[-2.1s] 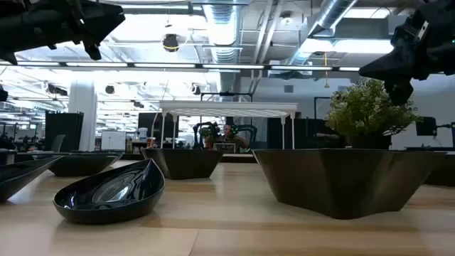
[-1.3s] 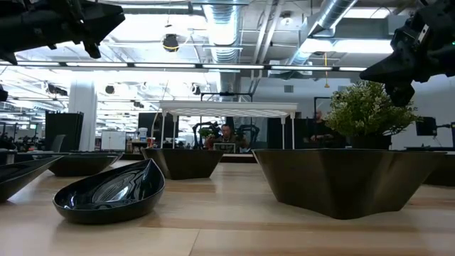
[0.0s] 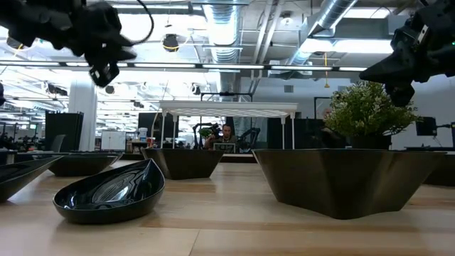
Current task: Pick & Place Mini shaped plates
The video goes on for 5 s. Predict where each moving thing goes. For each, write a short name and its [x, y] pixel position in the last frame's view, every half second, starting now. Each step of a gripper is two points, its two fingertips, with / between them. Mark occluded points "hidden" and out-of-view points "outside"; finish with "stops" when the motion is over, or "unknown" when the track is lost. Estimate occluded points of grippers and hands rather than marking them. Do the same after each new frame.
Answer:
robot's left gripper: [137, 80]/[134, 71] [122, 101]/[123, 91] [83, 102]/[89, 89] [76, 41]/[82, 24] outside outside outside outside outside outside outside
robot's right gripper: [361, 77]/[361, 77] [359, 79]/[359, 79] [360, 85]/[360, 85] stops

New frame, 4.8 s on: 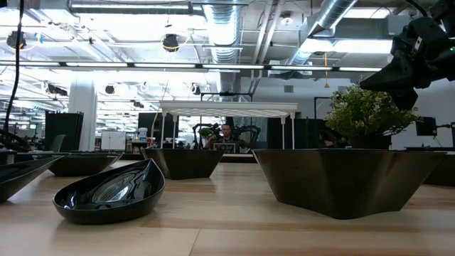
mini black teardrop plate: hidden hidden hidden hidden hidden hidden [14, 73] [116, 53] [177, 41] [191, 50] [198, 63]
robot's left gripper: outside outside outside outside outside outside outside [135, 81]/[136, 81] [178, 60]/[178, 59] [195, 74]/[195, 73] [196, 75]/[196, 75]

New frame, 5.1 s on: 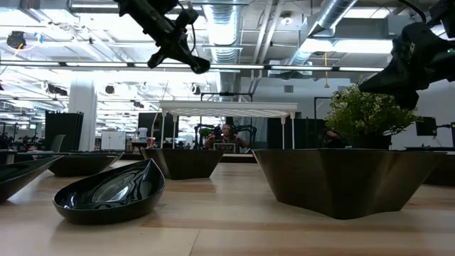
mini black teardrop plate: [199, 65] [189, 79] [188, 92] [184, 94] [185, 99] [184, 100] stops
robot's left gripper: [194, 78]/[194, 78] [185, 90]/[185, 90] [182, 104]/[182, 104] [179, 105]/[179, 105] [181, 110]/[181, 109] [181, 113]/[181, 112] [179, 114]/[182, 111] [175, 110]/[179, 107] [176, 103]/[180, 100] [177, 105]/[181, 102] [178, 114]/[183, 112]

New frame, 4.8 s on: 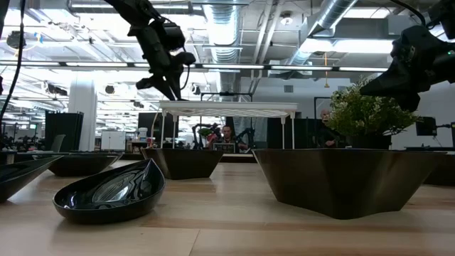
robot's left gripper: [175, 113]/[180, 111] [179, 113]/[184, 111] [179, 116]/[183, 114] [179, 119]/[183, 117] [182, 117]/[183, 117] [182, 99]/[183, 99] [150, 88]/[150, 88] [99, 114]/[99, 114] [53, 140]/[53, 140] [27, 165]/[27, 164] [29, 180]/[30, 180]

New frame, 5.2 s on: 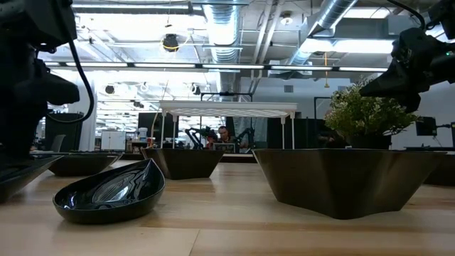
mini black teardrop plate: [6, 171] [6, 171] [6, 171] [6, 171] [7, 170] [7, 169] [7, 168] [8, 158] [13, 146] [13, 145] [10, 145]
robot's left gripper: [30, 180]/[32, 180] [20, 182]/[29, 182] [33, 180]/[45, 178] [44, 177]/[51, 176] [48, 177]/[50, 176] [48, 177]/[49, 177] [35, 180]/[35, 180] [33, 167]/[33, 167] [40, 159]/[40, 159] [43, 158]/[43, 158] [29, 164]/[29, 164]

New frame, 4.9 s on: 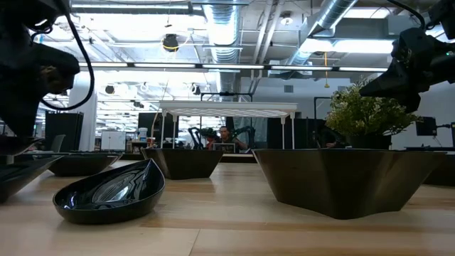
mini black teardrop plate: [10, 146] [9, 144] [14, 132] [37, 109] [8, 125] hidden hidden hidden [69, 82] [86, 54] [81, 47]
robot's left gripper: [33, 161]/[33, 161] [35, 161]/[35, 161] [32, 150]/[32, 150] [63, 131]/[63, 131] [10, 154]/[10, 154] [6, 146]/[6, 146] outside [22, 155]/[22, 155] [97, 102]/[97, 102] [106, 82]/[106, 82] [99, 73]/[99, 73]
robot's right gripper: [361, 93]/[361, 93] [361, 93]/[361, 93] [361, 93]/[361, 93] [357, 83]/[357, 83] [357, 91]/[357, 91] [356, 91]/[356, 91] [356, 91]/[356, 91] [353, 82]/[353, 82] [342, 65]/[342, 65] [322, 48]/[322, 48] [292, 42]/[292, 42]

